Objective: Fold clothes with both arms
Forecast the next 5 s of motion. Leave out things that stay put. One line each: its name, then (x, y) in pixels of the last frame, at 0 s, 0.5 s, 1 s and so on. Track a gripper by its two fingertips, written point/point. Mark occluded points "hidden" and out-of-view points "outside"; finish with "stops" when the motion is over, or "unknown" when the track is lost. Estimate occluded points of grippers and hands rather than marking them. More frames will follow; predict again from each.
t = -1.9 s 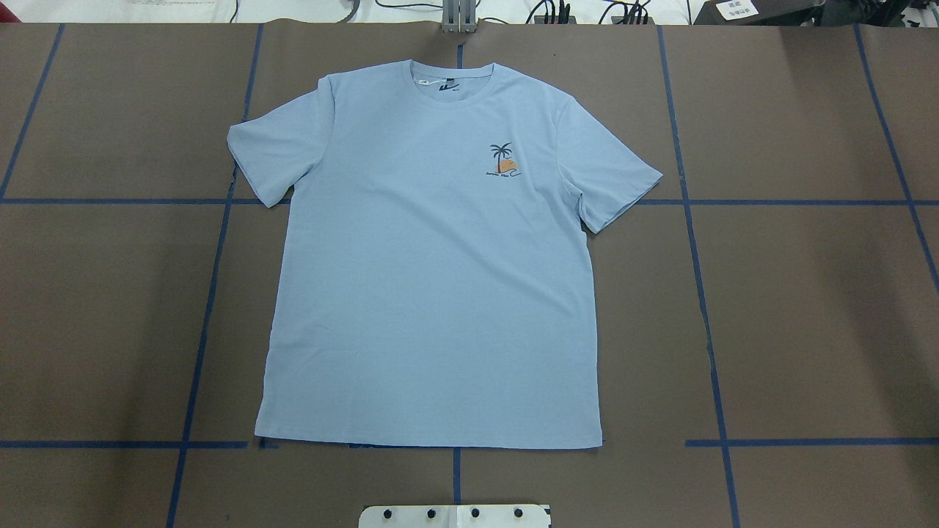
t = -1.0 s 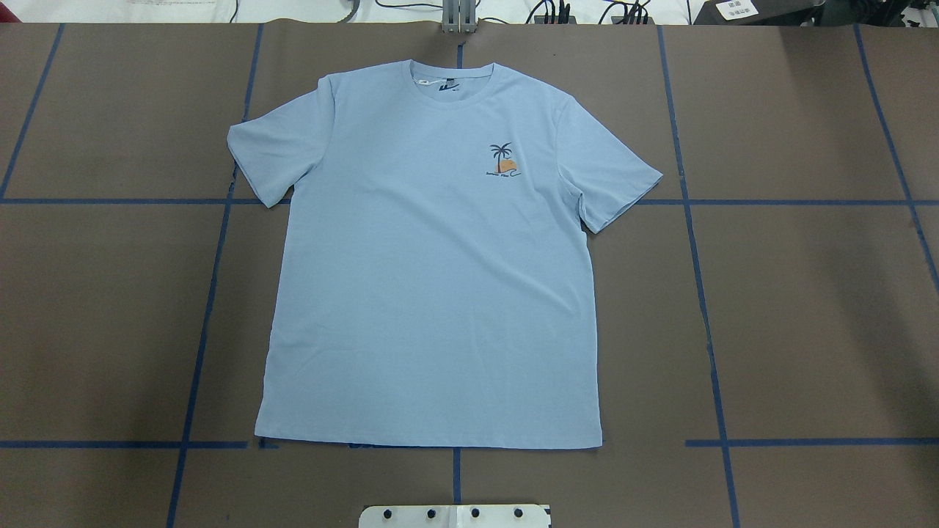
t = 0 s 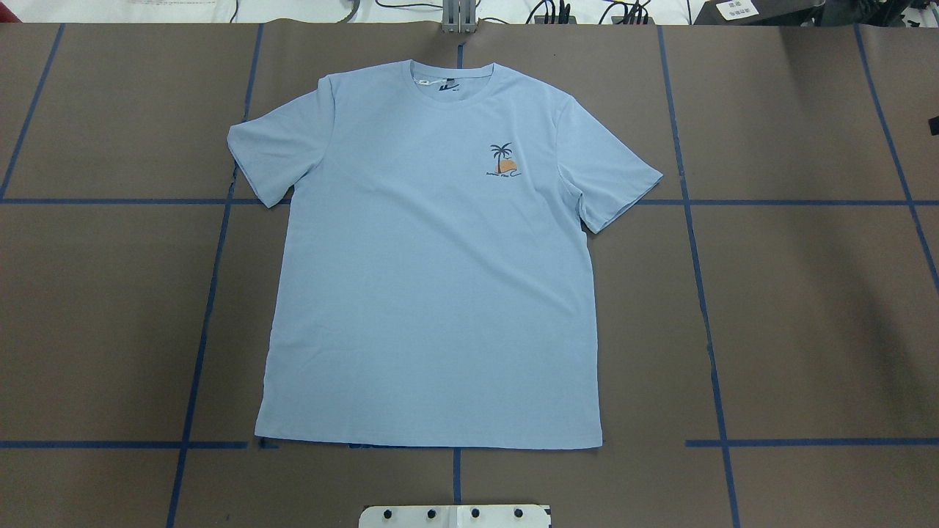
robot's right gripper: (932, 130)/outside (758, 120)/(805, 126) (662, 149)/(695, 154) (647, 156)/(674, 160) (644, 164)/(669, 167) (642, 168)/(665, 171) (641, 168)/(659, 170) (636, 162)/(637, 162) (571, 135)/(571, 135) (514, 136)/(515, 136) (476, 125)/(507, 131)

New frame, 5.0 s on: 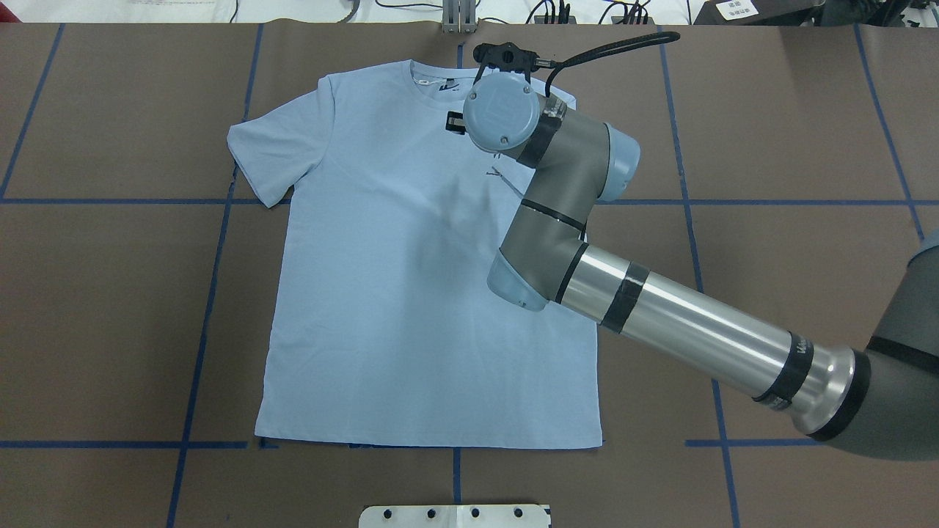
robot's left gripper: outside outside (30, 46)/(82, 63) (147, 79)/(184, 83) (199, 114)/(233, 118) (218, 130)/(245, 134) (229, 134)/(241, 136) (244, 127)/(245, 127) (295, 132)/(296, 132) (345, 140)/(346, 140) (362, 136)/(363, 136)
robot's right gripper: (480, 130)/(506, 135) (512, 51)/(568, 61) (663, 24)/(721, 25) (723, 35)/(780, 33) (729, 40)/(785, 38) (730, 41)/(786, 39) (730, 41)/(787, 39) (730, 41)/(786, 39) (731, 42)/(788, 40) stops

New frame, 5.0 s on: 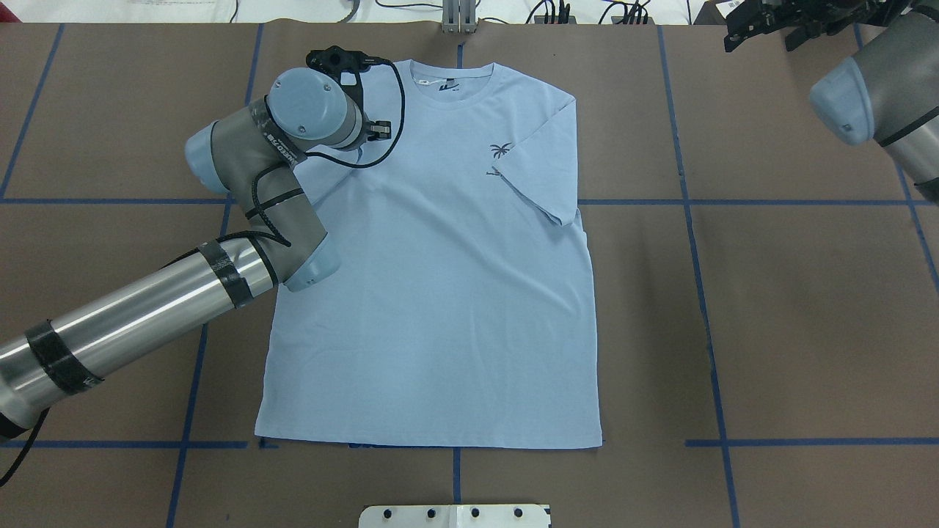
robot's left gripper: (362, 136)/(363, 136) (358, 136)/(377, 137) (330, 152)/(380, 160) (317, 200)/(370, 210) (275, 305)/(328, 304) (266, 390)/(299, 384) (250, 425)/(284, 420) (254, 432)/(282, 427) (273, 434)/(274, 434) (285, 434)/(286, 434) (293, 434)/(294, 434)
robot's right gripper: (727, 47)/(784, 46) (704, 65)/(760, 67) (648, 146)/(706, 157) (592, 260)/(649, 280) (582, 363)/(627, 392) (580, 388)/(621, 416) (580, 392)/(621, 420) (579, 394)/(621, 422) (578, 402)/(619, 428) (578, 426)/(610, 448) (587, 430)/(620, 452)

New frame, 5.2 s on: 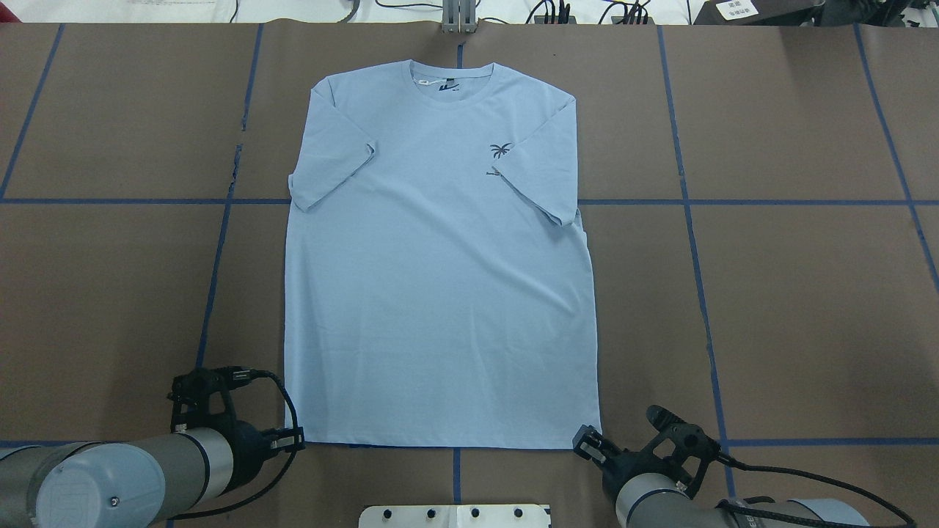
light blue T-shirt: (440, 264) (440, 264) (440, 264) (442, 270) (447, 282) (451, 297) (451, 305) (449, 252) (445, 236) (446, 231) (445, 226)
robot's left gripper: (293, 434)/(294, 434) (293, 434)/(294, 434) (294, 434)/(295, 434) (294, 435)/(295, 435) (302, 435)/(303, 435) (291, 463)/(291, 463) (249, 442)/(251, 442) (250, 270)/(251, 270) (266, 160)/(267, 160) (302, 134)/(303, 134) (305, 134)/(306, 134)
robot's right gripper: (588, 432)/(621, 453) (592, 429)/(619, 446) (585, 426)/(610, 442) (585, 426)/(604, 439) (588, 421)/(589, 421) (629, 443)/(630, 444) (650, 410)/(651, 411) (635, 253)/(636, 254) (611, 162)/(612, 163) (582, 140)/(583, 140) (573, 135)/(574, 136)

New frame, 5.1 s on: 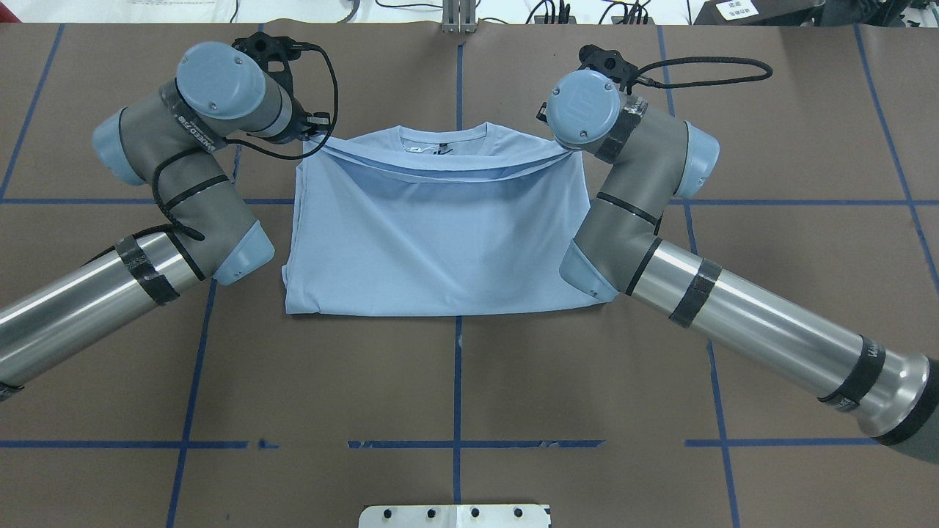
light blue T-shirt: (445, 224) (445, 222) (445, 221) (445, 221) (445, 221) (445, 221) (445, 221) (438, 218) (410, 207) (368, 187) (337, 170)
robot's left gripper: (305, 134)/(306, 134) (302, 137)/(303, 137) (266, 142)/(306, 148) (255, 232)/(307, 237) (282, 282)/(308, 282) (281, 294)/(306, 293) (288, 304)/(307, 304) (289, 299)/(289, 299) (229, 213)/(230, 213) (206, 100)/(207, 100) (184, 68)/(205, 74)
robot's right gripper: (574, 134)/(575, 135) (581, 125)/(583, 127) (568, 109)/(603, 123) (562, 107)/(610, 124) (562, 108)/(611, 125) (563, 109)/(611, 126) (566, 111)/(614, 127) (566, 111)/(614, 128) (566, 110)/(614, 127) (563, 105)/(611, 123) (535, 106)/(584, 125)

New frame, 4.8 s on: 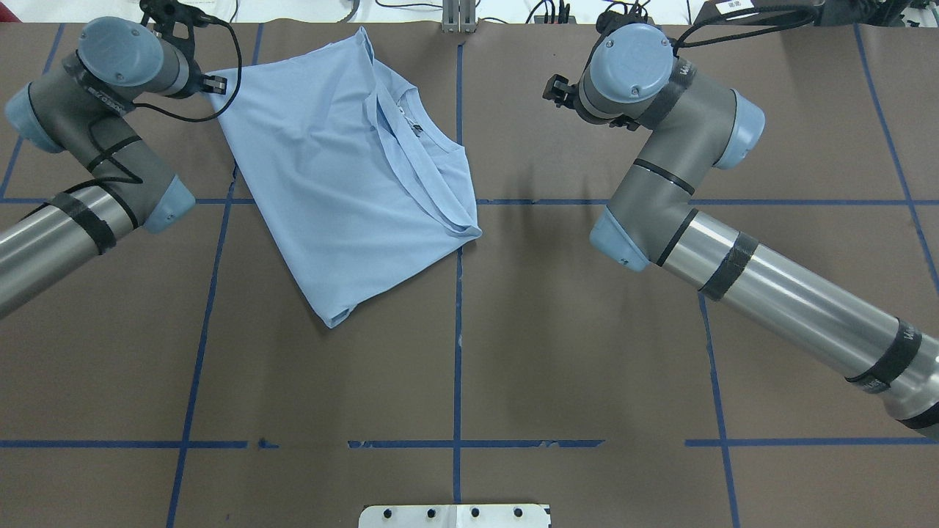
robot's left gripper: (191, 70)/(196, 72) (180, 66)/(225, 79) (179, 62)/(230, 76) (178, 63)/(228, 77) (174, 67)/(224, 81) (170, 70)/(221, 83) stops
robot's right gripper: (553, 104)/(601, 122) (498, 114)/(545, 136) (439, 148)/(481, 165) (419, 193)/(451, 189) (417, 210)/(436, 201) (427, 205)/(443, 196) (437, 203)/(453, 195) (447, 203)/(448, 202) (468, 209)/(468, 209) (451, 210)/(463, 206) (417, 211)/(449, 202)

